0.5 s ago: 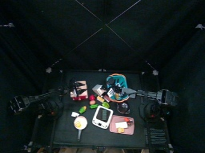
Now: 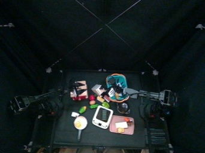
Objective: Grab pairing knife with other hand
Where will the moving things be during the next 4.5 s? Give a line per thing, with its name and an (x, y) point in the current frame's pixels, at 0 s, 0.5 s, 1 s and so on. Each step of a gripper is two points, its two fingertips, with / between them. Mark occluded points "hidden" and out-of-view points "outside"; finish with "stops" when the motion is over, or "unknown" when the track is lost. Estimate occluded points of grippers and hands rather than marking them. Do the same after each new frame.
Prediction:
paring knife with black handle: (102, 93) (104, 94) (106, 94) (108, 94) (105, 95) (98, 96) (96, 95) stops
robot's left gripper: (85, 85)/(87, 91) (85, 85)/(87, 91) (85, 85)/(87, 91) (85, 85)/(87, 91) (86, 88)/(87, 94) (87, 92)/(87, 99) (89, 92)/(88, 100) (92, 92)/(91, 99) (92, 93)/(91, 98) (91, 95)/(91, 98)
robot's right gripper: (106, 91)/(108, 90) (109, 93)/(110, 91) (112, 95)/(113, 93) (111, 96)/(112, 94) (110, 96)/(111, 94) (105, 98)/(106, 95) (101, 97)/(102, 95) (101, 97)/(101, 95) (101, 97)/(101, 95) (101, 99)/(102, 94)

